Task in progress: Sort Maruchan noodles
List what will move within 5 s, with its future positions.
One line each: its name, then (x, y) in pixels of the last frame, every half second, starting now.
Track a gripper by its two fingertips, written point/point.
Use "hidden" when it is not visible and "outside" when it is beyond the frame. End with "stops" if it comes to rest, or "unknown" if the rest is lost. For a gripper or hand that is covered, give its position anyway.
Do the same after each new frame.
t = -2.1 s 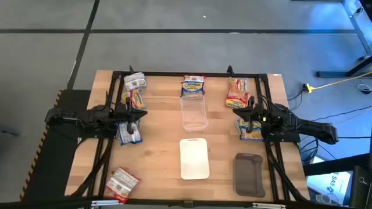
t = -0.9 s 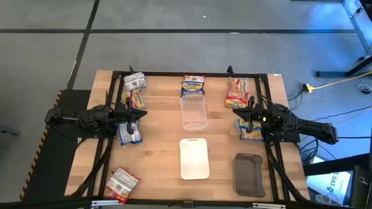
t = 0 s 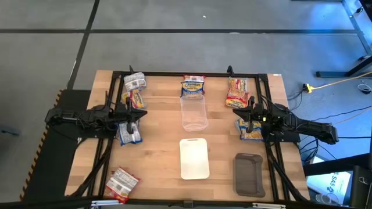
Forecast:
robot's left gripper: (147, 112)/(147, 112) (143, 104)/(143, 104) (145, 98)/(145, 99) (149, 99)/(149, 99) (150, 99)/(150, 100) stops
robot's right gripper: (233, 111)/(233, 111) (235, 106)/(235, 106) (231, 96)/(231, 95) (213, 85)/(213, 84) (196, 79)/(199, 74) (192, 85)/(195, 78) (194, 86)/(195, 83) (193, 85)/(193, 85) (193, 82)/(193, 82) (204, 95)/(204, 90) (198, 94)/(199, 87)

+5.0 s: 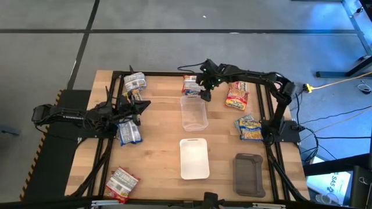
blue Maruchan ramen packet: (195, 93) (195, 91) (195, 91) (195, 90) (196, 88) (195, 89) (191, 98) stops
robot's left gripper: (151, 102)/(151, 102) (151, 102)/(151, 102) (151, 102)/(151, 102) (151, 102)/(151, 102) (151, 102)/(151, 102) (151, 102)/(151, 102) (151, 102)/(151, 102) (151, 102)/(151, 102) (152, 103)/(152, 104) (169, 111)/(169, 112) (179, 109)/(179, 110)
robot's right gripper: (198, 94)/(199, 87) (199, 92)/(200, 85) (198, 94)/(199, 88) (199, 94)/(199, 91) (200, 88)/(200, 87) (198, 95)/(198, 93) (196, 102)/(196, 100) stops

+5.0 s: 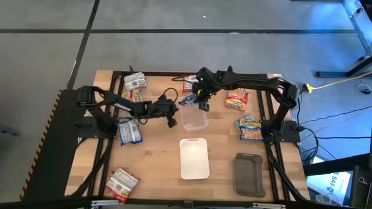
robot's left gripper: (179, 109)/(179, 110) (179, 104)/(179, 104) (180, 103)/(180, 103) (180, 101)/(180, 101) (181, 102)/(181, 102) (181, 102)/(181, 103) (183, 110)/(183, 111) (182, 102)/(182, 102) (181, 95)/(181, 95) (178, 105)/(178, 105) (179, 119)/(179, 119)
robot's right gripper: (194, 102)/(194, 100) (194, 101)/(194, 99) (193, 103)/(194, 101) (193, 104)/(194, 101) (192, 101)/(193, 94) (198, 100)/(198, 93) (213, 106)/(214, 99) (210, 109)/(211, 103) (206, 113)/(207, 107) (221, 111)/(223, 104) (240, 121)/(244, 116)

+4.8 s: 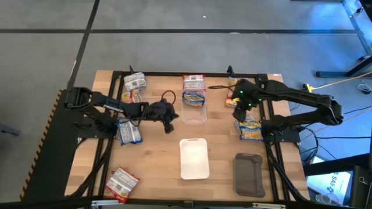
blue Maruchan ramen packet: (251, 130) (251, 130) (251, 130) (252, 129) (246, 122) (241, 115) (225, 106) (211, 103) (202, 101) stops
robot's left gripper: (179, 117)/(179, 117) (180, 120)/(180, 120) (181, 119)/(181, 120) (181, 120)/(181, 120) (181, 120)/(181, 120) (181, 119)/(181, 119) (186, 118)/(186, 118) (188, 110)/(189, 114) (188, 101)/(190, 104) (192, 100)/(195, 102) (194, 99)/(197, 101)
robot's right gripper: (233, 115)/(236, 109) (241, 126)/(247, 122) (239, 130)/(245, 126) (241, 128)/(245, 125) (243, 125)/(244, 125) (237, 118)/(237, 118) (223, 109)/(223, 108) (211, 110)/(211, 110) (203, 109)/(203, 109) (199, 109)/(199, 109) (199, 108)/(199, 108)

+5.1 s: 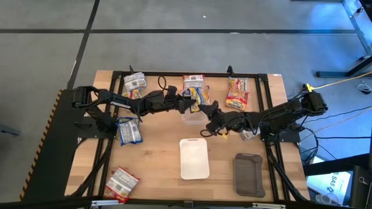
blue Maruchan ramen packet: (199, 100) (197, 100) (198, 100) (196, 99) (194, 98) (192, 97) (191, 100) (189, 101) (187, 103) (187, 100) (188, 98)
robot's left gripper: (194, 99)/(197, 101) (194, 99)/(197, 102) (195, 100)/(196, 101) (194, 99)/(195, 100) (190, 95)/(190, 97) (191, 100)/(191, 101) (191, 102)/(191, 104) (188, 103)/(188, 105) (186, 106)/(186, 108) (189, 100)/(188, 103) (191, 92)/(190, 96)
robot's right gripper: (199, 107)/(199, 107) (197, 108)/(197, 108) (197, 110)/(197, 109) (210, 127)/(211, 117) (218, 134)/(218, 124) (218, 131)/(219, 121) (218, 131)/(219, 121) (218, 131)/(219, 121) (218, 131)/(219, 121) (217, 131)/(219, 121) (215, 133)/(216, 123)

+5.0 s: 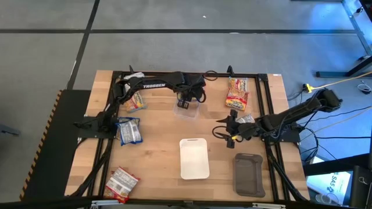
robot's left gripper: (191, 92)/(190, 96) (192, 91)/(191, 96) (175, 97)/(175, 101) (170, 101)/(172, 105) (174, 106)/(175, 109) (177, 110)/(178, 114) (176, 106)/(177, 110) (175, 108)/(177, 112) (174, 109)/(176, 113) (180, 108)/(181, 114) (128, 127)/(134, 131)
robot's right gripper: (215, 133)/(216, 123) (215, 133)/(216, 123) (214, 127)/(217, 118) (206, 116)/(209, 107) (201, 114)/(204, 106) (201, 110)/(203, 102) (200, 115)/(201, 107) (201, 114)/(203, 106) (203, 127)/(203, 118) (203, 139)/(202, 130) (205, 147)/(204, 137)

